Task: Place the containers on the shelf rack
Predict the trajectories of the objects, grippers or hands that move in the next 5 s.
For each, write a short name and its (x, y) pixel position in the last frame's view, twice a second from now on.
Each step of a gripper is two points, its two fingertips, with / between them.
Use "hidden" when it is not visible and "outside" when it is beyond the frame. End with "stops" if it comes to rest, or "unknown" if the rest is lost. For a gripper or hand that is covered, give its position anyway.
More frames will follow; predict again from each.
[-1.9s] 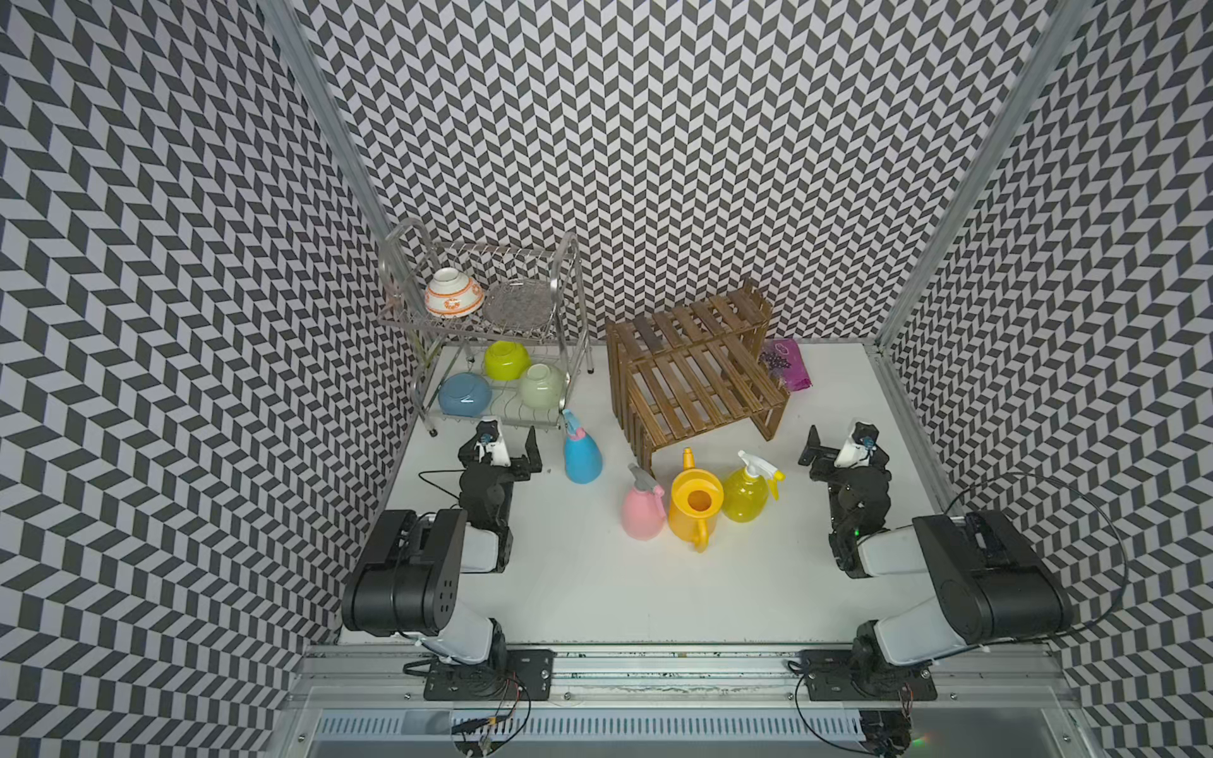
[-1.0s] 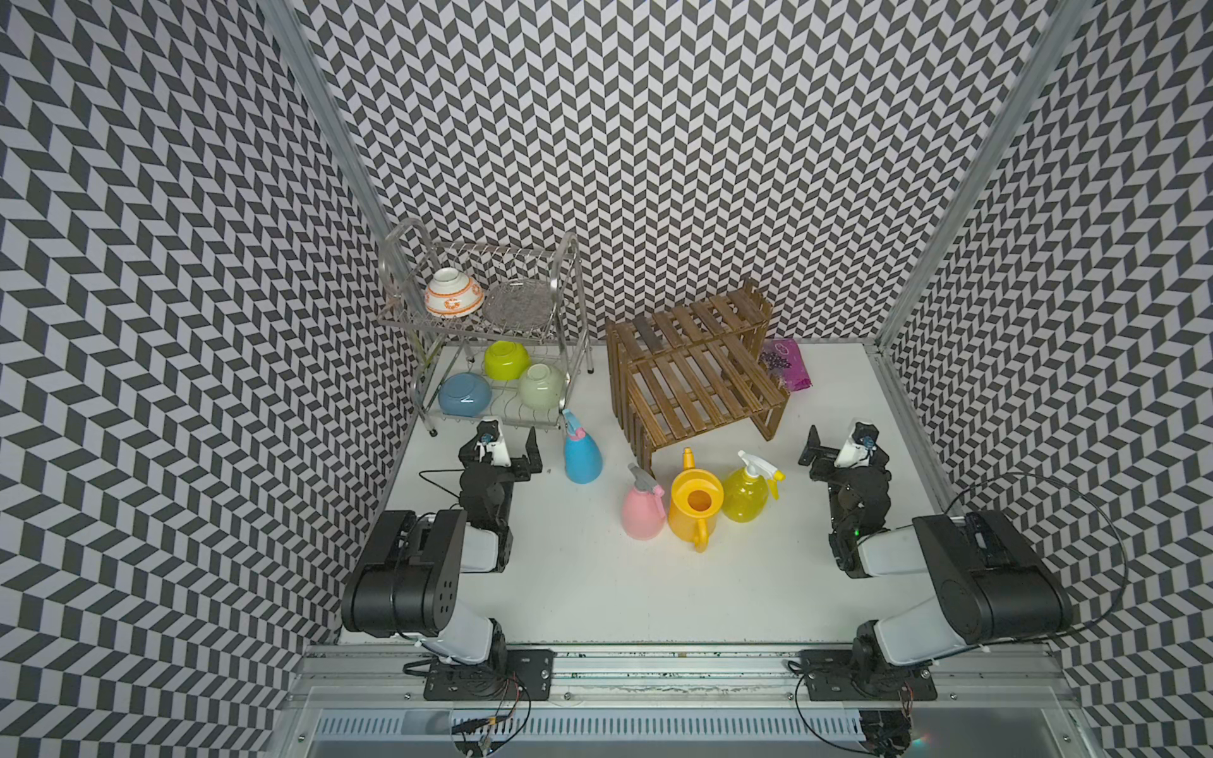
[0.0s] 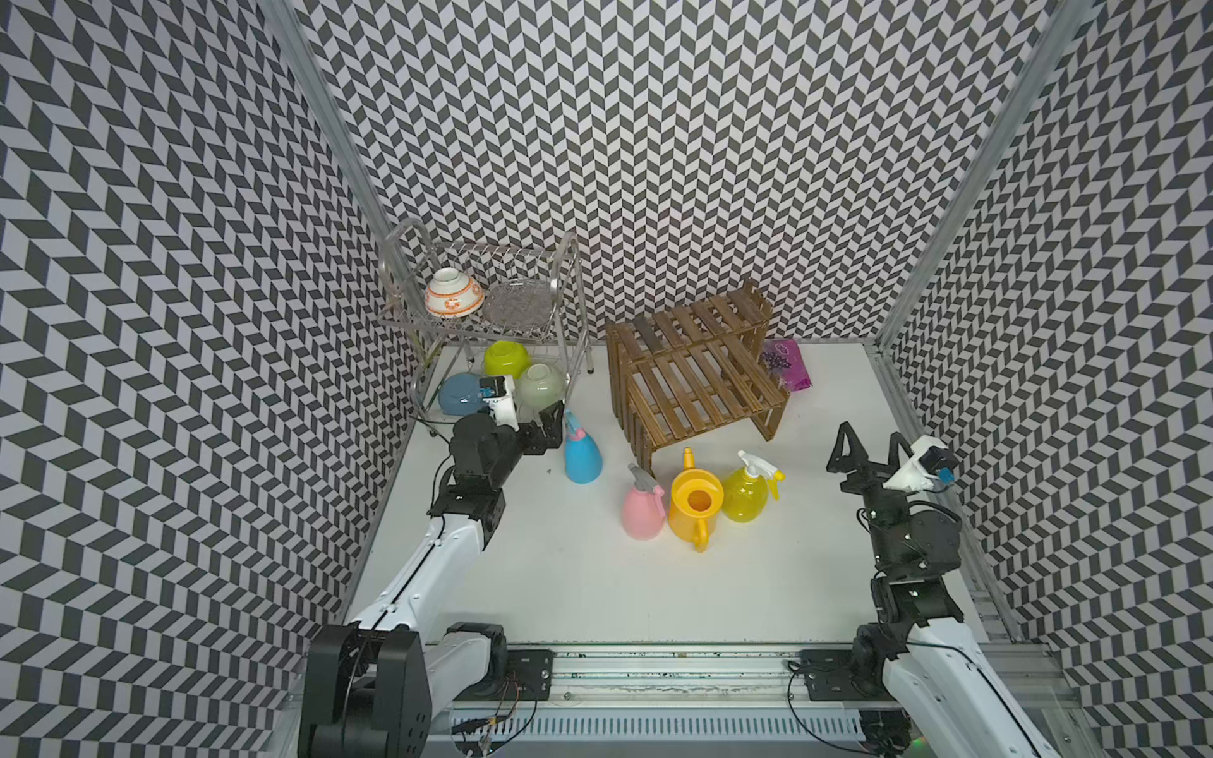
robot's left gripper: (517, 405)/(562, 404) (581, 399)/(624, 417) (619, 412)/(657, 450) (630, 429)/(658, 481) (629, 436)/(657, 489) (630, 433)/(661, 481) (614, 426)/(652, 469) (604, 433)/(643, 478) (566, 422)/(615, 444) (554, 425)/(604, 446) (562, 426)/(611, 463)
robot's right gripper: (843, 424)/(890, 434) (813, 439)/(852, 439) (772, 460)/(807, 439) (757, 468)/(792, 430) (738, 494)/(765, 447) (728, 506)/(753, 454) (710, 522)/(726, 463) (694, 520)/(707, 466) (653, 511)/(676, 475) (645, 492)/(655, 481) (655, 487)/(658, 481)

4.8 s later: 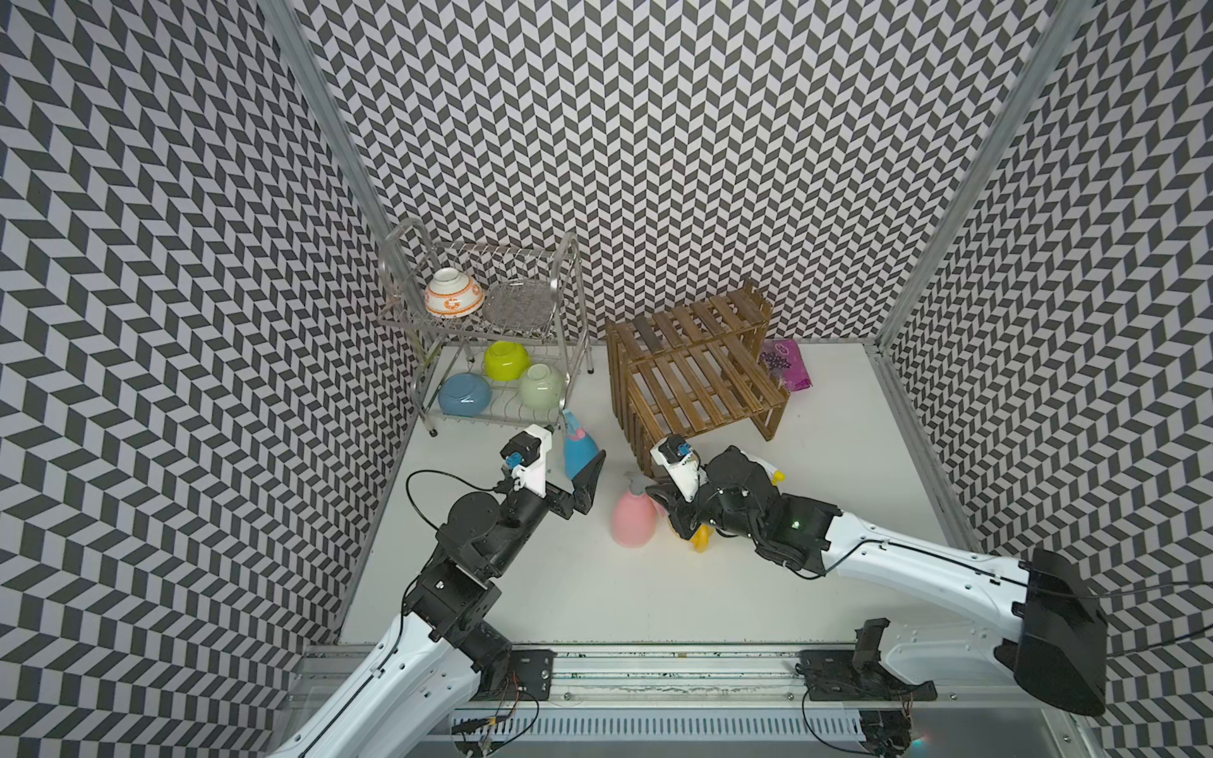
pink spray bottle: (635, 512) (646, 506) (657, 500) (658, 499) (658, 500) (655, 466) (654, 410) (663, 299) (651, 296) stops
robot's left gripper: (554, 428)/(603, 452) (596, 439)/(630, 502) (650, 461)/(656, 514) (670, 477)/(673, 518) (675, 484)/(676, 505) (670, 471)/(674, 492) (643, 377)/(657, 389) (650, 267)/(667, 275) (644, 262)/(661, 268) (636, 268)/(653, 273) (624, 263)/(665, 275)
robot's right gripper: (648, 489)/(652, 484) (690, 485)/(692, 476) (698, 493)/(698, 484) (692, 501)/(692, 492) (691, 500)/(691, 491) (707, 520)/(720, 447) (752, 455)/(798, 426) (756, 450)/(803, 429) stops

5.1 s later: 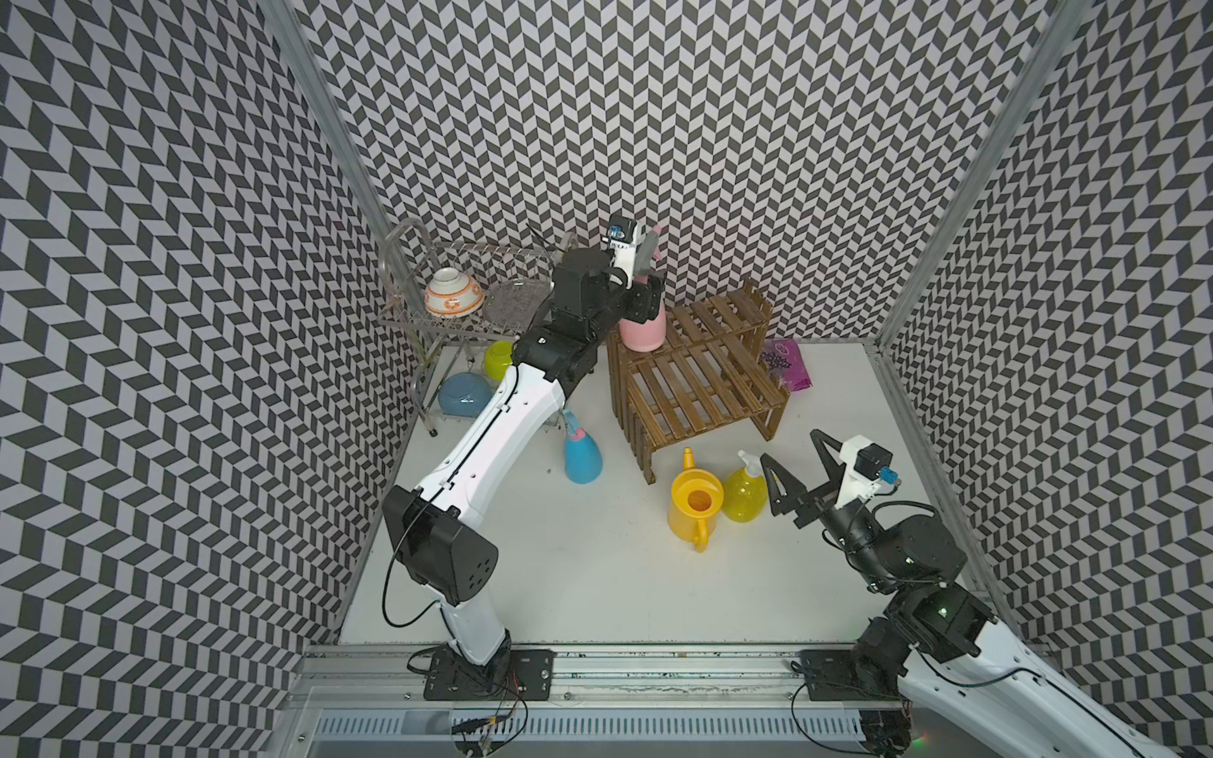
yellow spray bottle: (751, 489) (751, 489) (751, 489) (751, 489) (752, 487) (754, 484) (751, 461) (734, 448) (684, 485) (681, 495) (685, 484)
robot's left gripper: (622, 260)/(664, 272) (603, 274)/(655, 297) (583, 406)/(623, 430) (588, 426)/(624, 446) (588, 427)/(626, 455) (589, 427)/(627, 459) (596, 418)/(634, 461) (634, 413)/(658, 478) (678, 443)/(686, 488) (696, 472)/(697, 482) (689, 459)/(690, 469)
robot's right gripper: (761, 456)/(809, 434) (758, 460)/(805, 436) (750, 470)/(790, 442) (762, 464)/(809, 454) (756, 472)/(783, 464) (765, 467)/(771, 464) (800, 448)/(807, 444) (769, 451)/(772, 442) (720, 488)/(719, 478) (717, 489)/(717, 479) (725, 503)/(727, 457)

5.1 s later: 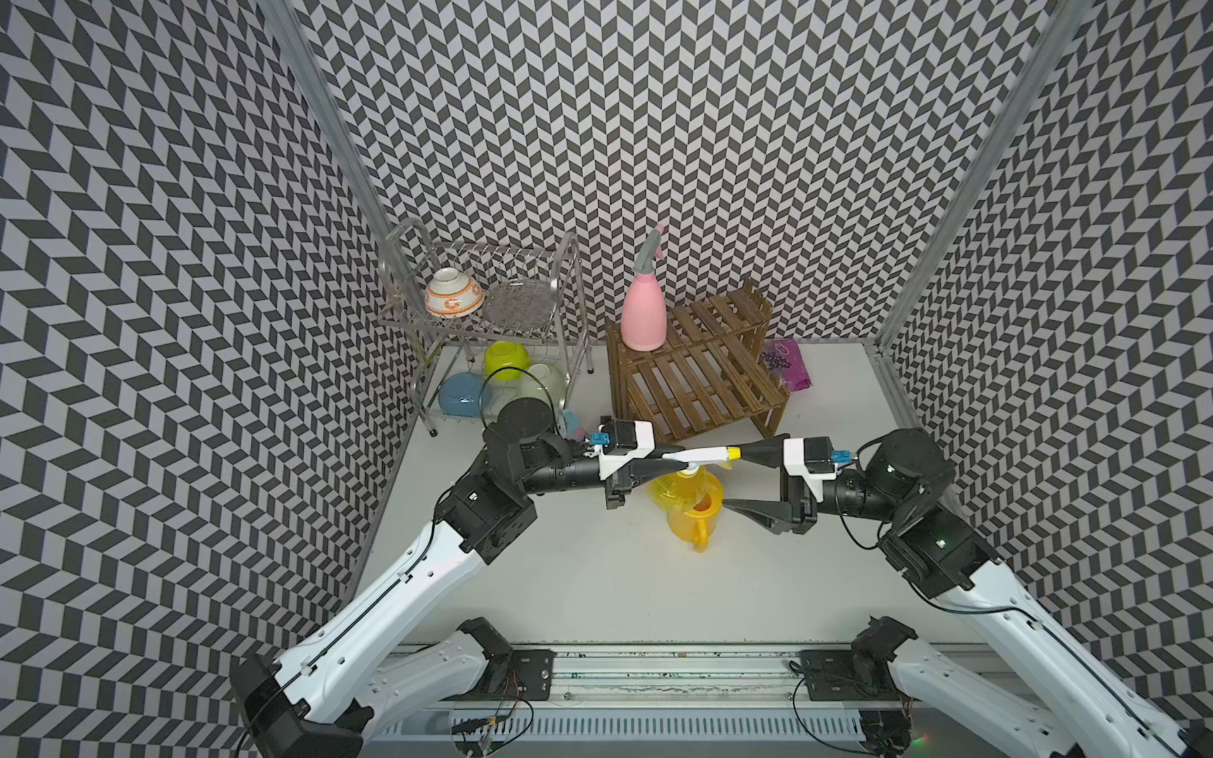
yellow spray bottle: (686, 481) (696, 487) (698, 489) (708, 472) (739, 383) (730, 295) (723, 277) stops
robot's left gripper: (685, 452)/(686, 462) (687, 454)/(688, 464) (689, 454)/(689, 464) (667, 413)/(684, 479) (580, 416)/(629, 455) (564, 417)/(617, 455) (564, 420)/(616, 459) (563, 420)/(616, 459) (563, 420)/(616, 458) (563, 420)/(616, 458) (579, 416)/(628, 457)
robot's right gripper: (724, 503)/(726, 454) (727, 479)/(724, 452) (718, 469)/(716, 455) (727, 459)/(728, 449) (772, 352)/(777, 347) (761, 255)/(767, 252) (746, 237)/(753, 235) (741, 245)/(748, 243) (737, 249)/(754, 245) (738, 256)/(770, 249) (793, 351)/(826, 336)

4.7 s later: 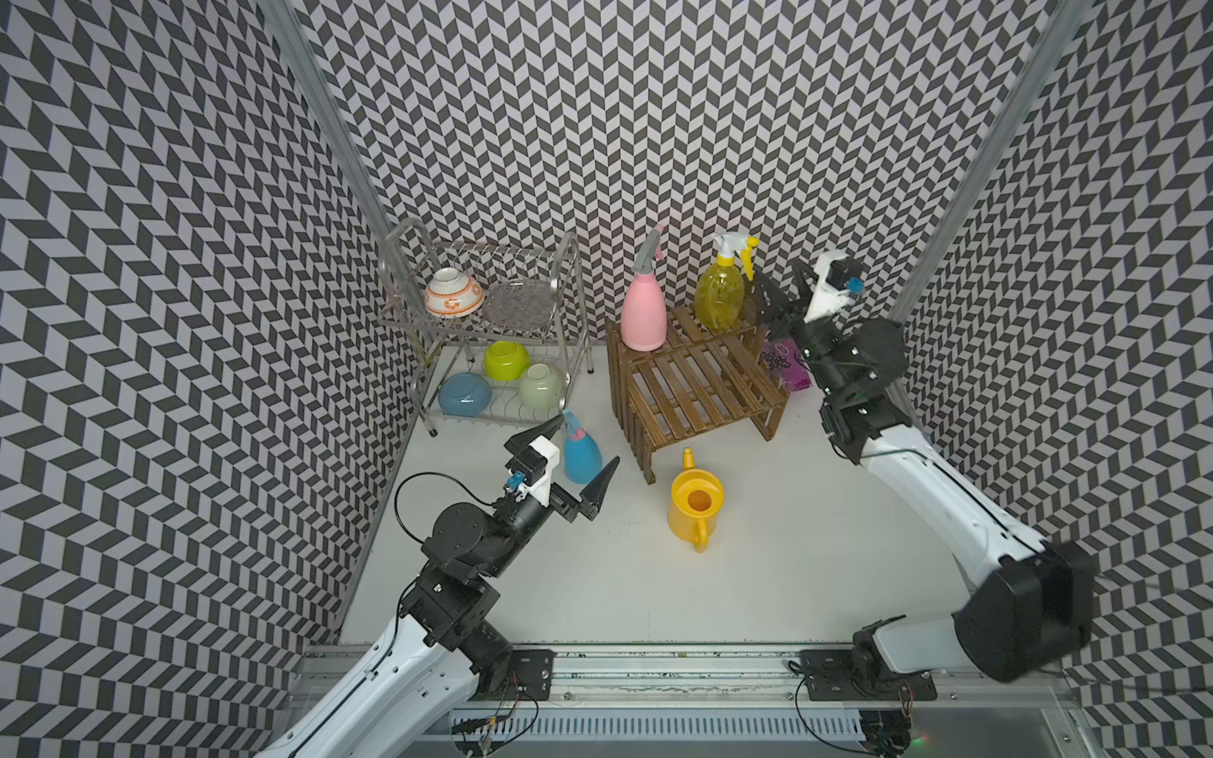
yellow watering can: (696, 502) (696, 502) (696, 502) (696, 502) (703, 498) (720, 489) (758, 474) (770, 410) (758, 374) (751, 369) (748, 368)
robot's left gripper: (566, 418)/(618, 458) (588, 416)/(635, 453) (585, 428)/(629, 451) (567, 442)/(609, 458) (557, 444)/(600, 459) (556, 443)/(600, 459) (556, 441)/(601, 457) (557, 438)/(604, 455) (557, 430)/(607, 450) stops
robot's right gripper: (759, 272)/(795, 262) (786, 413)/(806, 396) (696, 530)/(714, 521) (698, 540)/(720, 535) (702, 528)/(714, 527) (721, 520)/(729, 520) (757, 509)/(765, 509) (780, 434)/(788, 436) (757, 398)/(766, 398) stops

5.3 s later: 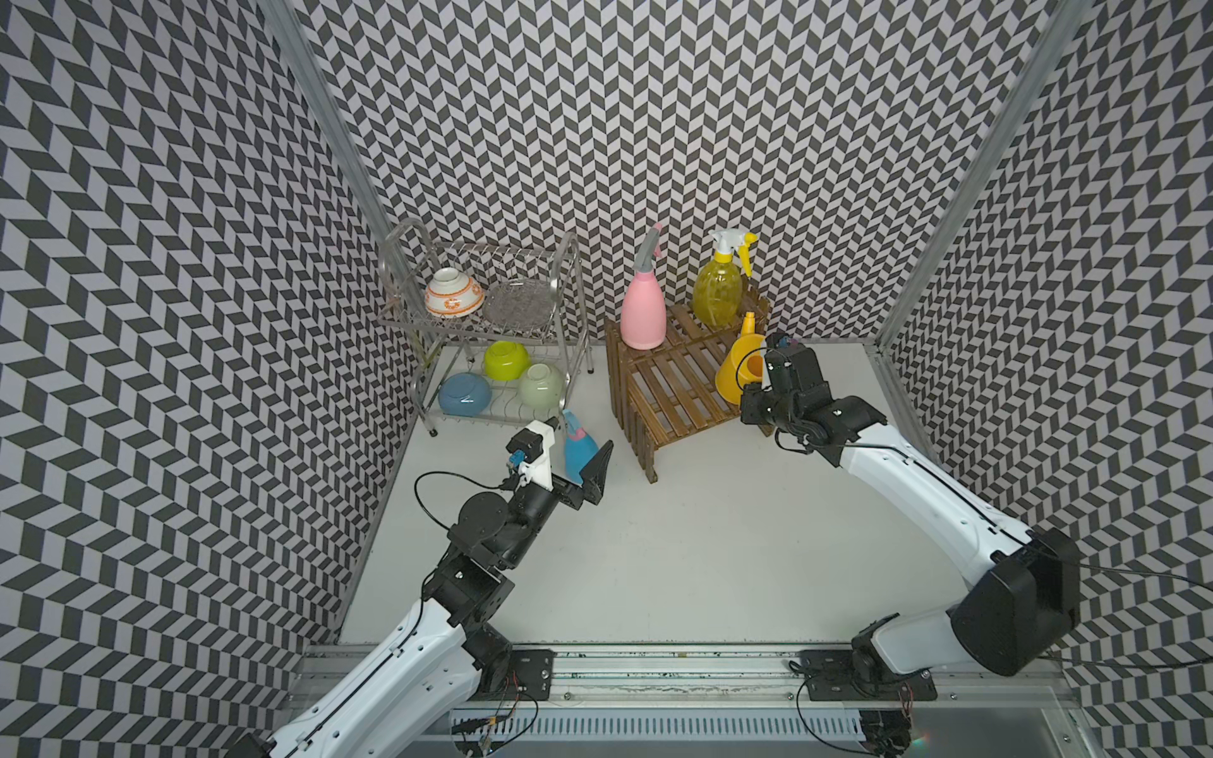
robot's right gripper: (748, 393)/(756, 393) (742, 393)/(758, 394) (738, 391)/(766, 392) (755, 393)/(794, 393) (784, 407)/(818, 404) (750, 409)/(775, 410) (747, 399)/(760, 399) (763, 404)/(770, 404) (746, 406)/(753, 407) (725, 389)/(740, 395) (714, 390)/(744, 397)

